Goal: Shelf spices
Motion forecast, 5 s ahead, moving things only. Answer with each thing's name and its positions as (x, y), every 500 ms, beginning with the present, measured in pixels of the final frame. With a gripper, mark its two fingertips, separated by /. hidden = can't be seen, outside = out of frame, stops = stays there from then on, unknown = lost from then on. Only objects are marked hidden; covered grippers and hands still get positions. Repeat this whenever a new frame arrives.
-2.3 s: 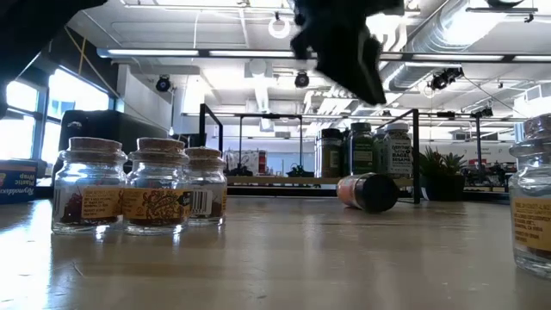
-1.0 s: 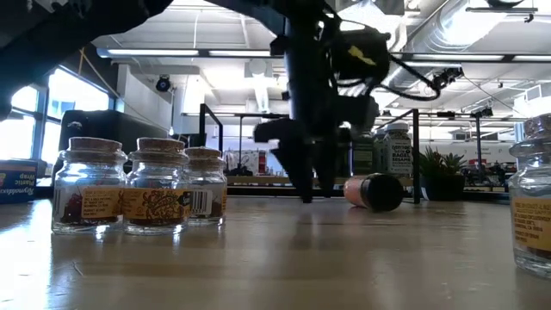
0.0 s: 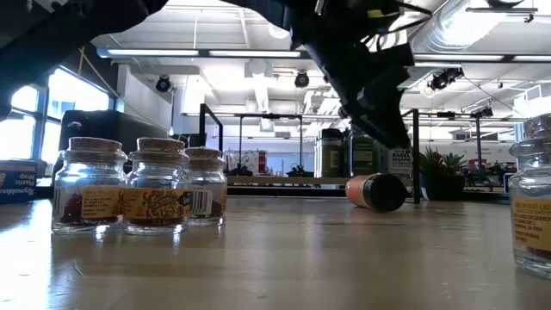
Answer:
orange turmeric bottle with black cap: (376, 192) (377, 192) (395, 192) (394, 192) (364, 192) (349, 192) (356, 192) (340, 192) (320, 192) stops
robot's left gripper: (394, 145)/(406, 145) (368, 173)/(376, 174) (358, 156)/(363, 155) (430, 138)/(448, 130) (382, 190)/(394, 188) (357, 130)/(361, 128) (371, 167)/(370, 166) (346, 182)/(335, 175) (336, 202)/(318, 200) (350, 196)/(346, 196) (356, 180)/(356, 181)

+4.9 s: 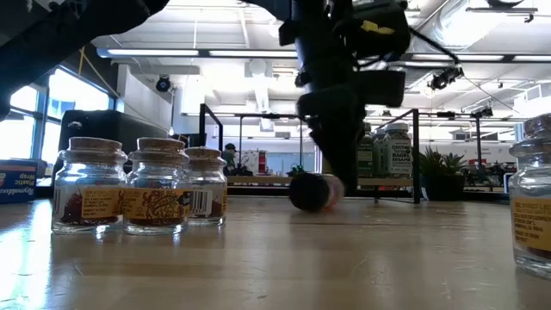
orange turmeric bottle with black cap: (316, 192) (314, 191) (315, 191) (313, 191) (321, 191) (334, 192) stops
robot's left gripper: (352, 187)/(351, 189) (317, 141)/(330, 129) (281, 152)/(301, 151) (333, 138)/(306, 140) (279, 167)/(263, 166) (314, 171)/(312, 167) (320, 159)/(316, 157) (323, 71)/(323, 70) outside outside outside
robot's right gripper: outside outside outside outside outside outside outside outside (397, 24)/(363, 50) (371, 135)/(331, 136) (368, 144)/(324, 146)

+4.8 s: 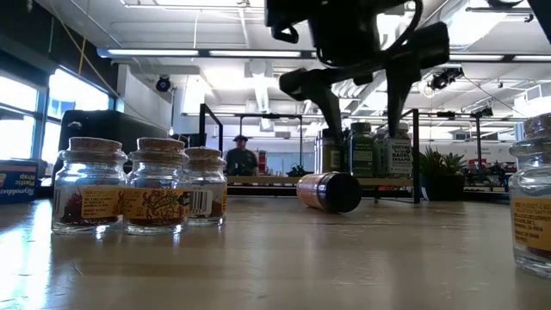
orange turmeric bottle with black cap: (329, 192) (335, 192) (329, 192) (349, 191) (337, 190) (307, 65) (328, 26) (348, 94) (320, 130) (295, 159) (288, 160)
robot's right gripper: (391, 138)/(343, 146) (347, 149)/(305, 147) (354, 173)/(309, 173) (378, 219)/(334, 219) (356, 213)/(323, 211) (260, 28)/(250, 40) outside/(308, 20) (320, 58)/(320, 75) (313, 119)/(310, 129) (271, 124)/(268, 135) (258, 115)/(257, 127)

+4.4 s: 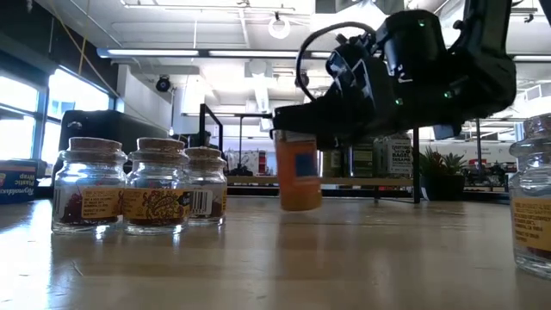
orange turmeric bottle with black cap: (297, 159) (289, 160) (282, 161) (274, 162) (274, 162) (272, 162) (261, 101) (328, 120) (332, 147) stops
robot's right gripper: (275, 127)/(271, 137) (259, 104)/(257, 117) (260, 91)/(254, 104) (286, 69)/(271, 87) (286, 123)/(270, 134) (274, 139)/(270, 149) (262, 84)/(263, 94) (329, 109)/(333, 113) (327, 132)/(332, 133) stops

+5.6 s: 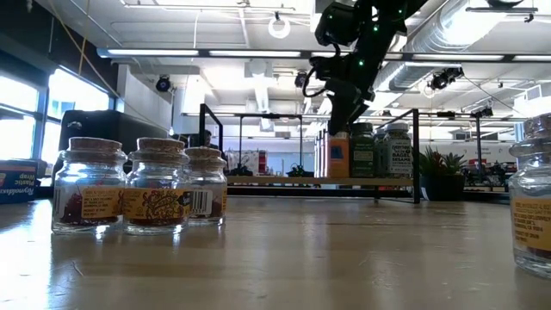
robot's right gripper: (332, 134)/(340, 132) (332, 134)/(340, 130) (330, 117)/(338, 115) (340, 1)/(347, 22) outside outside outside outside outside outside outside

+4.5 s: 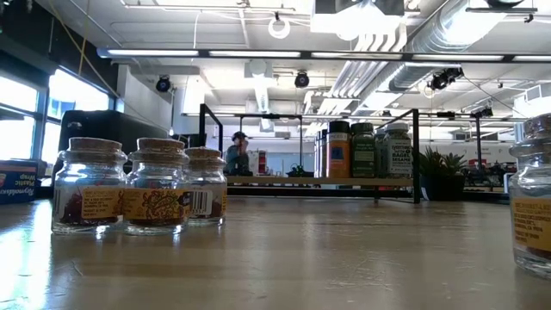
glass spice jar with cork lid: (544, 197) (544, 197) (544, 197) (544, 197) (545, 197) (540, 198) (533, 197) (529, 194) (489, 176) (392, 134) (296, 93)
robot's right gripper: outside outside outside/(492, 43) outside outside outside/(534, 182) (548, 130)/(474, 161) outside/(467, 190) (469, 174)/(436, 183) (234, 64)/(239, 74) (255, 63)/(263, 70)

